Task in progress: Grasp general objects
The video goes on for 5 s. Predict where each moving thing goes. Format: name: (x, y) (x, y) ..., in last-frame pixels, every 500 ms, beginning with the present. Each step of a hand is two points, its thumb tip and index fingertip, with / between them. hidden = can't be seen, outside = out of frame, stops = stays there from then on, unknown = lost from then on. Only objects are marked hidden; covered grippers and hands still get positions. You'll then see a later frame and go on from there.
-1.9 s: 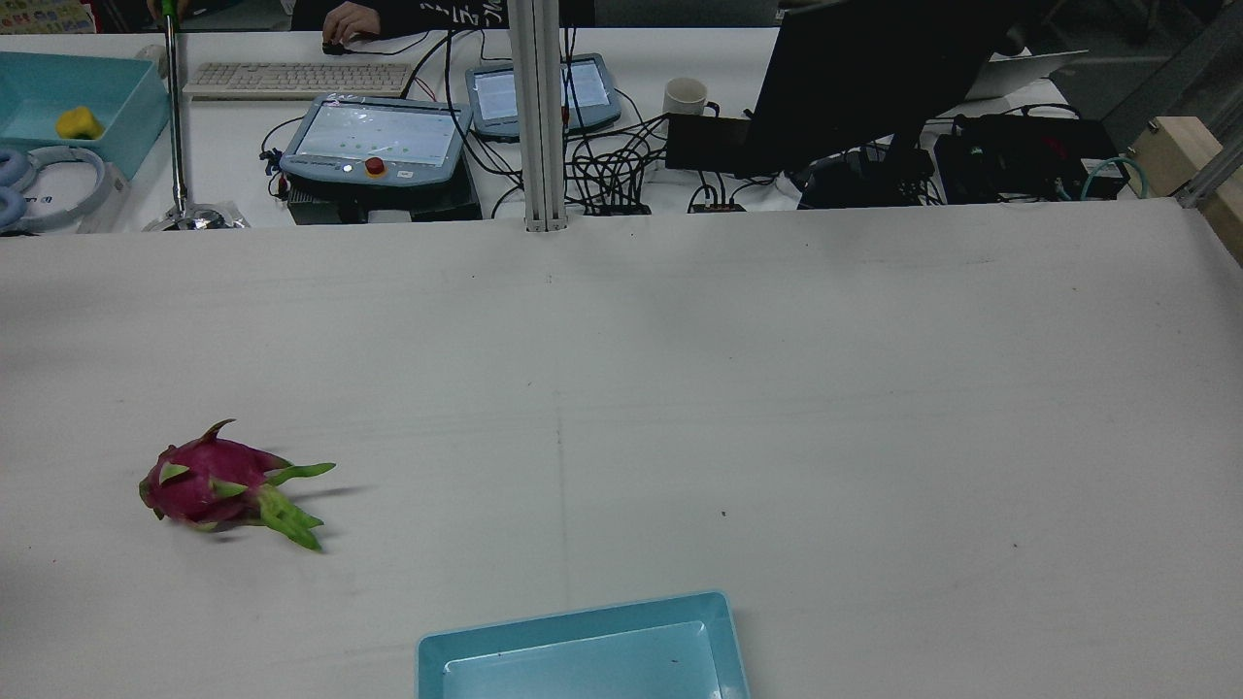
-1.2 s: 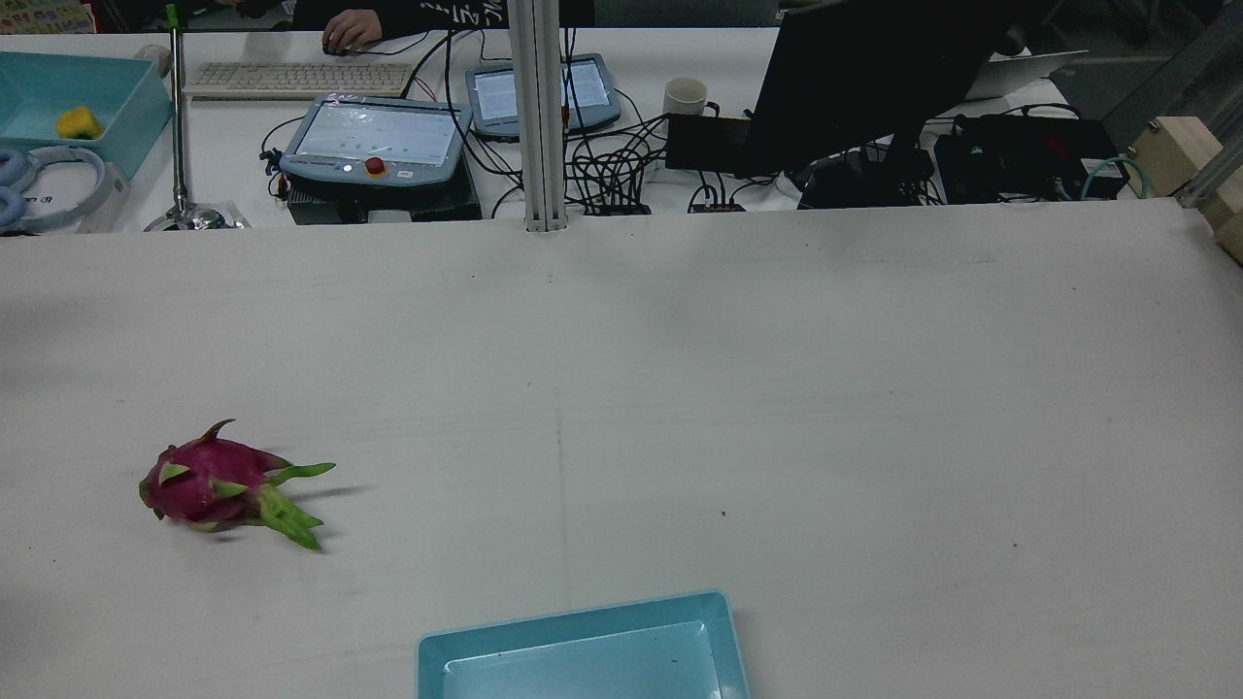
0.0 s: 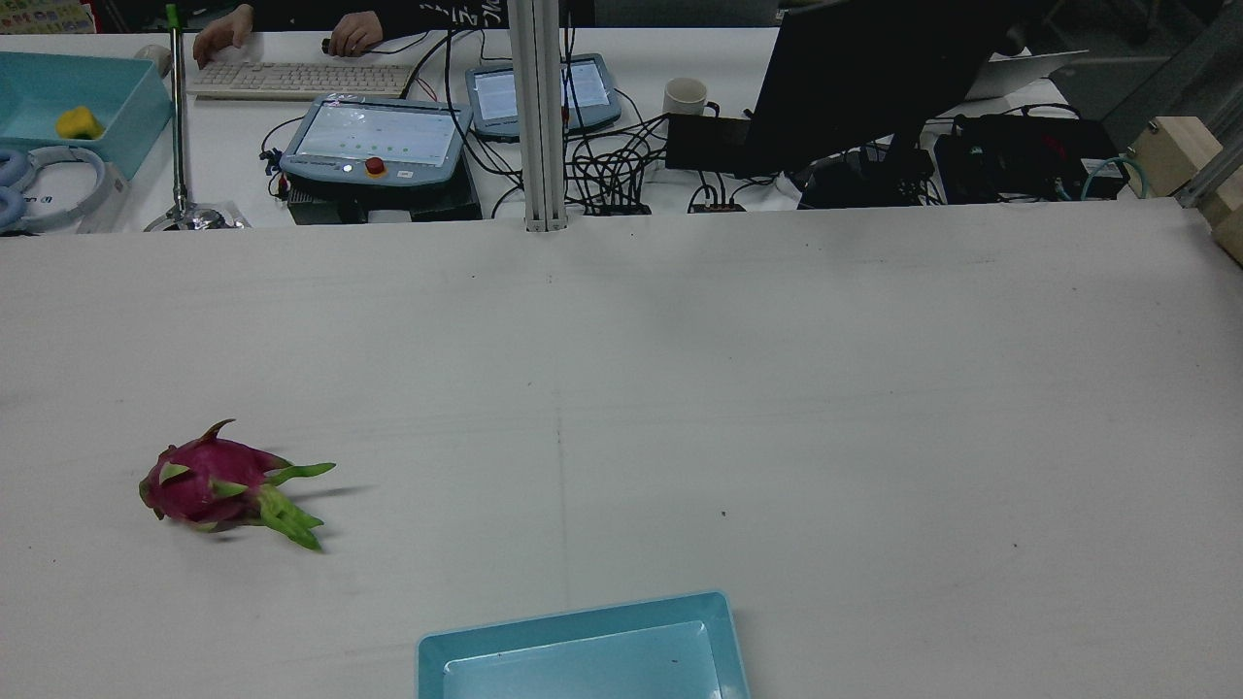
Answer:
white keyboard: (305, 80) (323, 83) (344, 83) (342, 79) (339, 77) (334, 76) (324, 77) (314, 79) stops
human hand on the left: (237, 47)/(202, 66) (227, 58)/(207, 81) (280, 45)/(246, 73) (341, 70)/(334, 88) (382, 67)/(380, 86) (417, 55)/(413, 78) (386, 63)/(379, 86) (349, 73)/(340, 94) (342, 78)/(336, 98) (370, 52)/(365, 70) (396, 21)/(390, 37)
human hand on the right: (336, 37)/(332, 52) (332, 37)/(326, 52) (332, 36)/(327, 51) (332, 30)/(333, 46) outside outside outside (491, 27)/(495, 45) (498, 22)/(503, 38) (529, 20)/(535, 38) (559, 31)/(567, 52)

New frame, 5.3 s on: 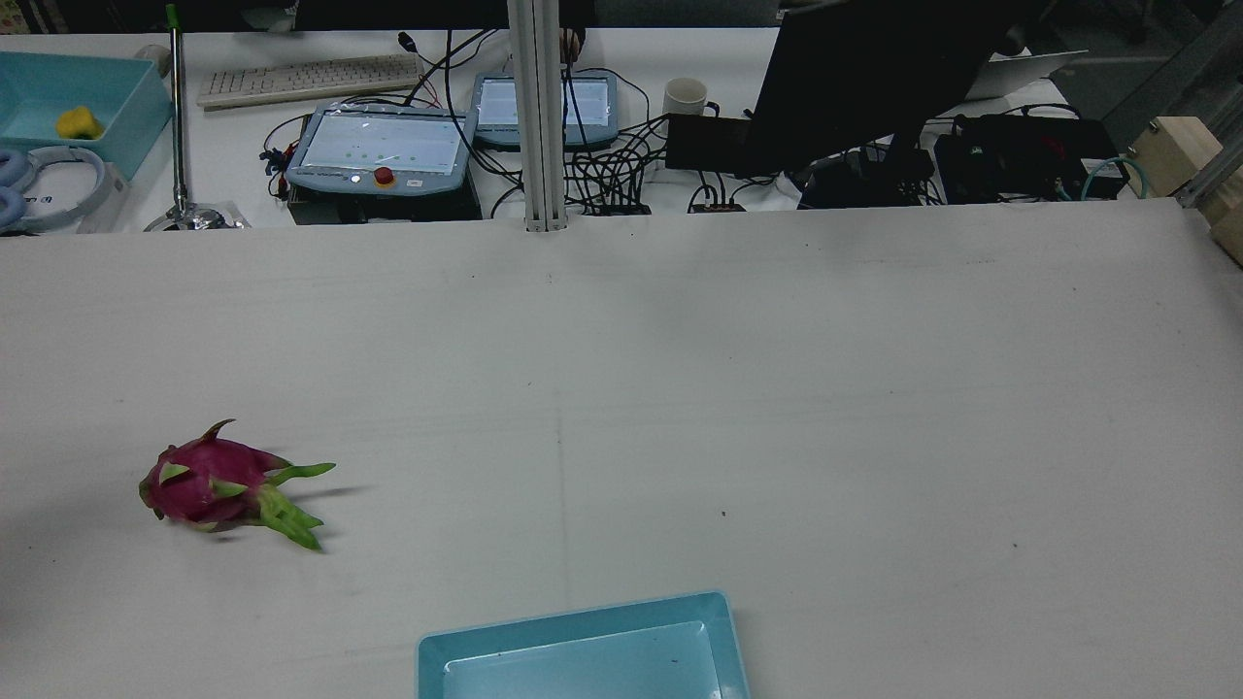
blue-gray teach pendant: (544, 109) (544, 117) (545, 125) stops
white robot hand: outside outside outside (150, 567)/(274, 392) (183, 561)/(269, 396) (201, 545)/(288, 389) (231, 523)/(327, 381) (235, 527)/(334, 394) (228, 531)/(326, 404) (230, 529)/(323, 409) (237, 523)/(324, 412)
human hand on the right: (561, 41)/(569, 62) (515, 33)/(522, 53) (468, 25)/(475, 43) (422, 18)/(427, 33) (389, 39)/(390, 55) (352, 43)/(351, 60) (342, 41)/(340, 57) (340, 37)/(338, 51) stops

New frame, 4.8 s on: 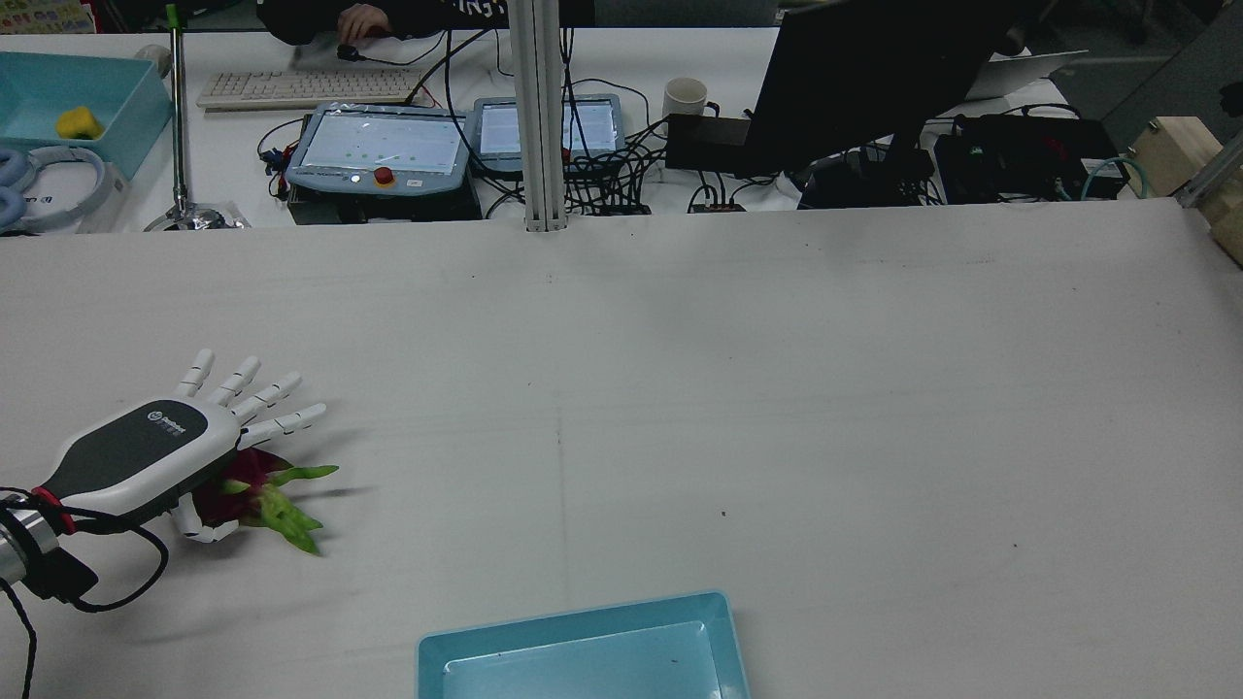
pink dragon fruit: (225, 485) (223, 485) (225, 484) (225, 485) (219, 495) (212, 504) (202, 511) (194, 518) (229, 534) (264, 550) (299, 566)
white robot hand: (235, 524)/(324, 408) (239, 522)/(324, 417) (241, 521)/(299, 427) (243, 523)/(303, 421) (245, 526)/(298, 432) (246, 527)/(286, 448) (252, 517)/(265, 457) (256, 522)/(256, 460) (288, 536)/(287, 474) (321, 551)/(318, 489) (354, 566)/(349, 503)

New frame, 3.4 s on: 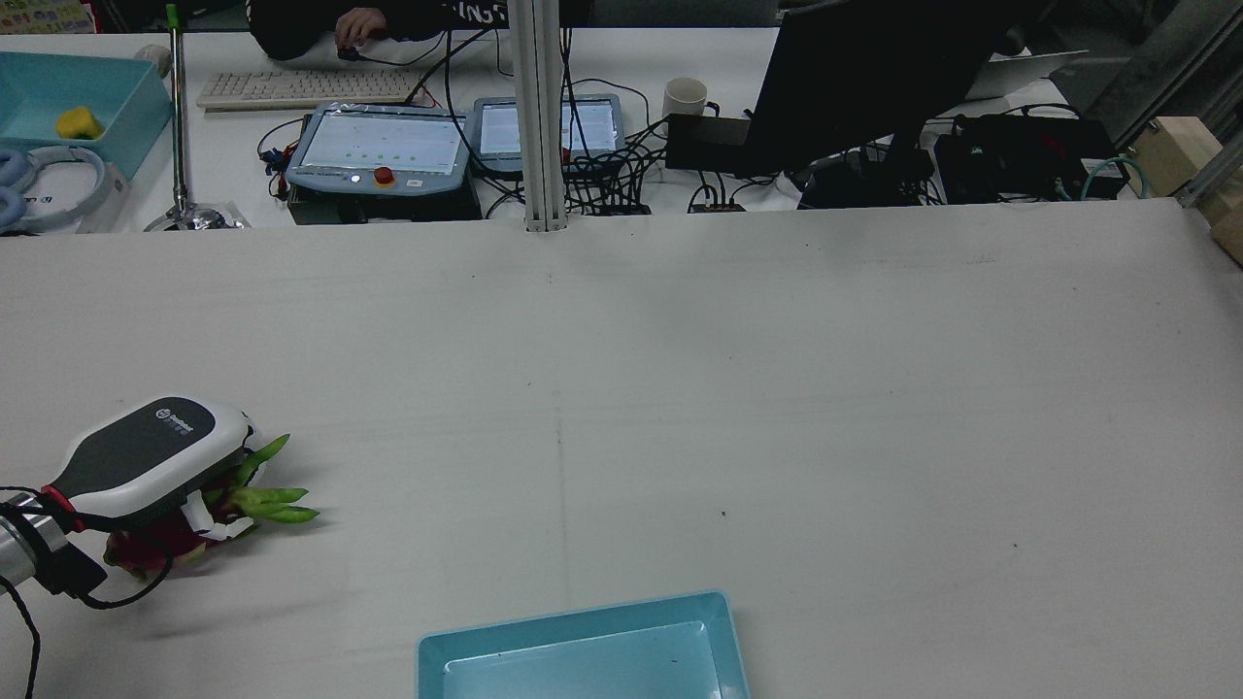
pink dragon fruit: (190, 516) (225, 532) (260, 548) (295, 564) (330, 580) (365, 596) (400, 611) (435, 627) (470, 643) (505, 659) (563, 686)
white robot hand: (252, 520)/(252, 458) (285, 535)/(283, 473) (318, 549)/(314, 487) (350, 564)/(345, 502) (383, 579)/(376, 516) (416, 593)/(407, 531) (448, 608)/(438, 546) (481, 622)/(469, 560) (514, 637)/(500, 575) (546, 651)/(531, 589) (560, 683)/(604, 583)

